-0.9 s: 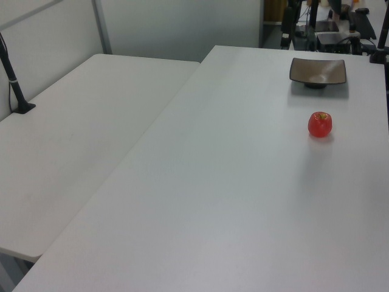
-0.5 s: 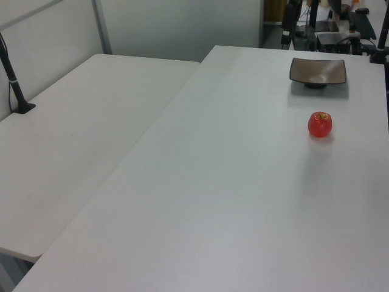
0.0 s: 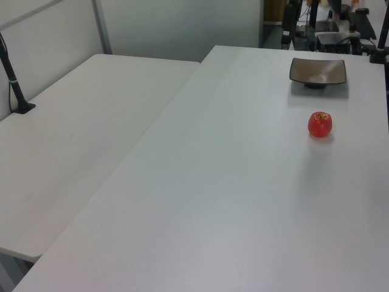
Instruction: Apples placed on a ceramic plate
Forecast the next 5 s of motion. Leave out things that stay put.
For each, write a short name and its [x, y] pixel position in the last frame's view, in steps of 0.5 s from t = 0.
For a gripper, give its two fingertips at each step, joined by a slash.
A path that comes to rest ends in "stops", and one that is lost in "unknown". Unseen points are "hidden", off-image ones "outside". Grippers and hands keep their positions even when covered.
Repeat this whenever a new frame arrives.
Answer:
red apple: [320, 124] [320, 124] [320, 124] [320, 124] [320, 124] [320, 124] [320, 124] [320, 124] [320, 124] [321, 113] [317, 80]
gripper: [290, 36]/[285, 44] [292, 44]/[290, 53] [306, 56]/[309, 66] [317, 71]/[322, 82] [324, 83]/[333, 94] [320, 100]/[328, 114] [318, 108]/[328, 123] [317, 118]/[327, 133] [318, 122]/[327, 135] [321, 114]/[329, 126] [318, 80]/[324, 90]

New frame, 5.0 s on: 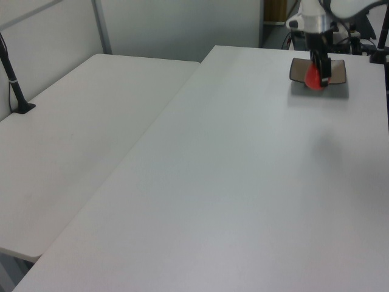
red apple: [316, 77] [312, 44] [309, 34] [312, 35] [309, 56] [313, 67] [315, 73] stops
gripper: [318, 77]/[324, 87] [313, 47]/[317, 56] [310, 35]/[316, 44] [313, 37]/[317, 45] [310, 57]/[314, 66] [312, 68]/[316, 77] [316, 71]/[322, 81] [312, 54]/[315, 67] [304, 26]/[300, 38] [306, 23]/[296, 30] [296, 37]/[288, 46]

